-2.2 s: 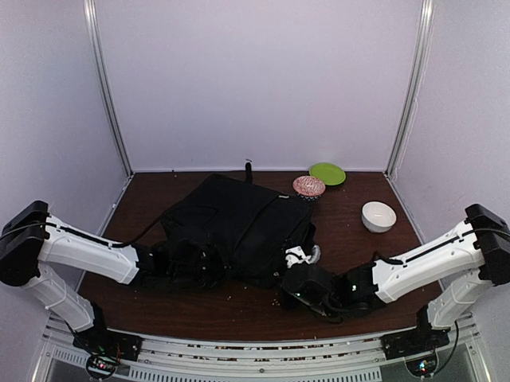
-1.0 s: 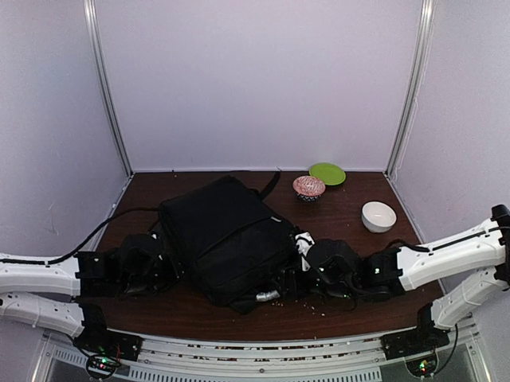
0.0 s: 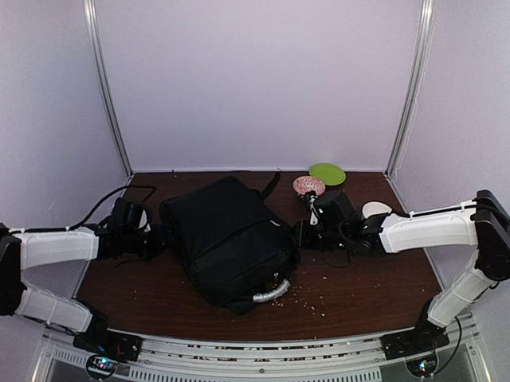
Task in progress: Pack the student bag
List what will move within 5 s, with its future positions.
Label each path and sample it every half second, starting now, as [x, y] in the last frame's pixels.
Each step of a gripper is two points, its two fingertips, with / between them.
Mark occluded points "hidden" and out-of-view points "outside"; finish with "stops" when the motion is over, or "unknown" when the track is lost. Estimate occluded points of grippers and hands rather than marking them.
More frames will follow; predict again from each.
black backpack: [230, 240] [220, 238] [213, 236] [218, 235] [227, 232] [233, 230] stops
left gripper: [174, 232]/[172, 242] [160, 190]/[163, 203] [145, 216]/[149, 229] [152, 250]/[153, 257] [160, 233]/[160, 241] [158, 222]/[157, 232] [146, 229]/[145, 242] [147, 249]/[146, 261] [149, 252]/[148, 264] [156, 256]/[155, 268] [169, 262]/[168, 273]
right gripper: [291, 237]/[291, 228] [259, 259]/[259, 248] [261, 238]/[262, 227] [281, 217]/[282, 209] [286, 225]/[288, 217] [279, 241]/[280, 233] [235, 264]/[235, 254] [186, 269]/[184, 258] [174, 267]/[174, 258] [188, 268]/[188, 258] [230, 270]/[231, 262]

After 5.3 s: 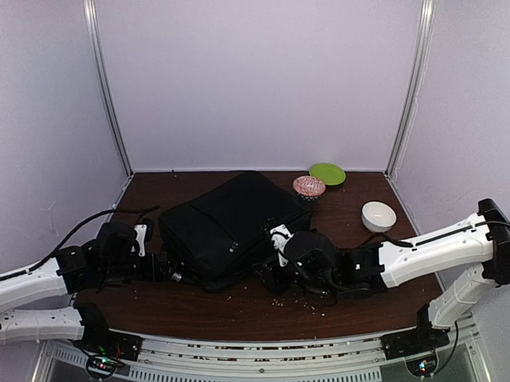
left gripper: [177, 265]/[175, 275] [184, 267]/[182, 277] [184, 267]/[182, 277] [185, 267]/[182, 277] [183, 267]/[181, 278] [179, 268]/[178, 279] [179, 268]/[177, 279] [173, 249]/[170, 259] [165, 240]/[163, 251] [170, 239]/[168, 250] [175, 219]/[174, 227]
right gripper: [256, 271]/[257, 263] [264, 273]/[266, 266] [267, 272]/[269, 265] [270, 270]/[272, 263] [270, 270]/[273, 263] [269, 270]/[272, 263] [270, 271]/[272, 265] [269, 271]/[271, 265] [269, 270]/[271, 264] [274, 259]/[276, 252] [285, 232]/[286, 224]

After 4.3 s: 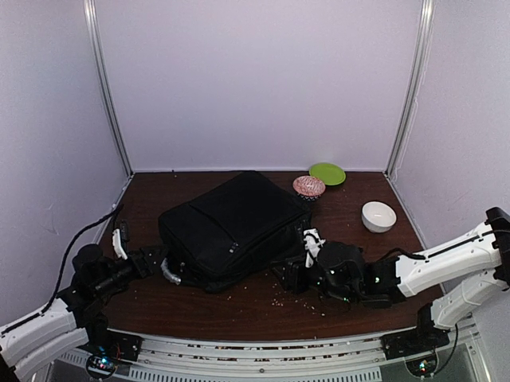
black backpack: [233, 230] [233, 230] [224, 227] [213, 225] stops
left gripper: [168, 248]/[165, 260] [173, 226]/[171, 235] [178, 234]/[176, 242] [183, 257]/[181, 264] [174, 252]/[173, 260] [163, 242]/[163, 252] [164, 243]/[163, 252] [167, 245]/[166, 254] [168, 248]/[167, 256] stops
right gripper: [269, 269]/[272, 263] [282, 243]/[284, 235] [271, 216]/[273, 207] [251, 197]/[252, 188] [253, 222]/[254, 213] [260, 252]/[260, 244] [261, 253]/[261, 246] [260, 247]/[261, 241] [258, 251]/[259, 246] [263, 255]/[264, 251] [267, 255]/[268, 251]

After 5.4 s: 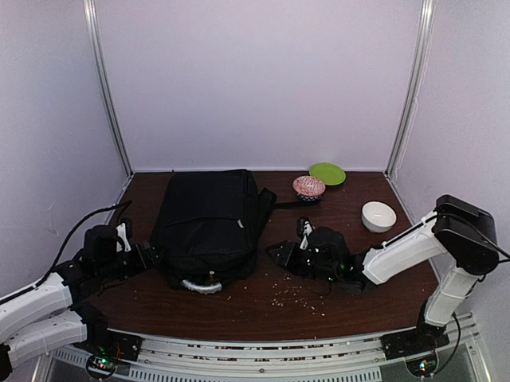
right gripper: [265, 252]/[266, 247] [262, 250]/[262, 245] [258, 248]/[258, 243] [259, 247]/[260, 242] [263, 246]/[264, 241] [245, 257]/[246, 251] [218, 273]/[218, 266] [204, 279]/[204, 271] [200, 279]/[201, 271] [207, 279]/[207, 272] [216, 277]/[216, 270]

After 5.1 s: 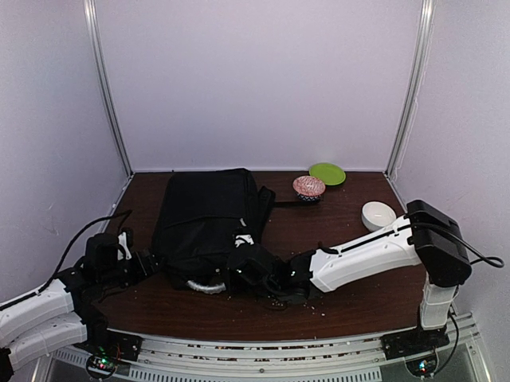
left gripper: [164, 259]/[164, 266] [165, 259]/[165, 266] [165, 259]/[165, 266] [165, 259]/[165, 266] [166, 259]/[166, 266] [166, 259]/[166, 267] [166, 259]/[166, 267] [166, 259]/[166, 267] [167, 259]/[166, 267] [169, 259]/[168, 267] [170, 249]/[169, 256]
right gripper: [218, 277]/[218, 270] [217, 277]/[218, 270] [217, 278]/[218, 270] [217, 278]/[218, 271] [217, 278]/[218, 271] [218, 278]/[218, 271] [219, 278]/[220, 271] [226, 277]/[227, 270] [237, 276]/[238, 269] [246, 276]/[246, 269] [258, 269]/[258, 261]

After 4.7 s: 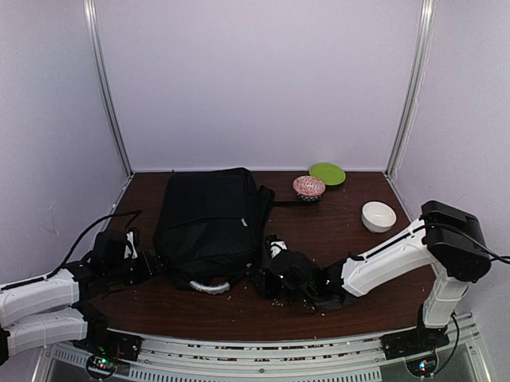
black backpack: [212, 228] [214, 226] [218, 216] [216, 216] [215, 215] [213, 215] [211, 215] stops
left gripper: [170, 259]/[169, 267] [170, 239]/[169, 247] [173, 222]/[172, 230] [176, 238]/[175, 246] [180, 254]/[177, 262] [174, 253]/[172, 262] [169, 255]/[167, 263] [167, 256]/[165, 264] [166, 258]/[164, 265] stops
right gripper: [249, 275]/[250, 268] [262, 266]/[263, 258] [262, 267]/[262, 260] [265, 267]/[266, 261] [269, 267]/[269, 261] [271, 271]/[271, 265] [241, 268]/[242, 261] [223, 265]/[226, 258] [229, 260]/[231, 254] [241, 264]/[242, 256] [228, 265]/[230, 257]

